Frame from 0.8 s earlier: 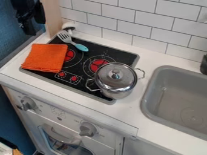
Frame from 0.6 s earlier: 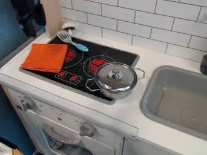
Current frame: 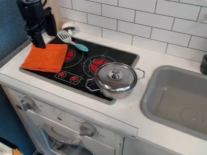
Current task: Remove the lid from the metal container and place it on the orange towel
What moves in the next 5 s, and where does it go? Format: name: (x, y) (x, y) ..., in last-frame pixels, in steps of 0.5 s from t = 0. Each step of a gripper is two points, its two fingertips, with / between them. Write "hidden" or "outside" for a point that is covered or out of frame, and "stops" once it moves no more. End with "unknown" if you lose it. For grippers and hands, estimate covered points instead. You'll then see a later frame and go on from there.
round steel pot lid: (116, 77) (116, 77) (116, 77) (116, 77) (116, 77) (116, 77) (110, 67) (96, 53) (66, 43) (44, 51) (41, 56)
black robot gripper: (42, 48)/(53, 35) (65, 50)/(80, 37) (89, 56)/(108, 43) (101, 68)/(121, 55) (106, 79)/(123, 68) (113, 80)/(122, 75) (107, 71)/(114, 67) (94, 58)/(100, 54) (65, 49)/(70, 45) (44, 56)/(48, 52) (41, 61)/(44, 57)

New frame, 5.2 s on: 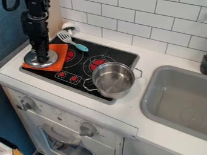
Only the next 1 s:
black robot gripper: (41, 62)/(45, 59) (43, 63)/(48, 57) (41, 56)/(49, 45)

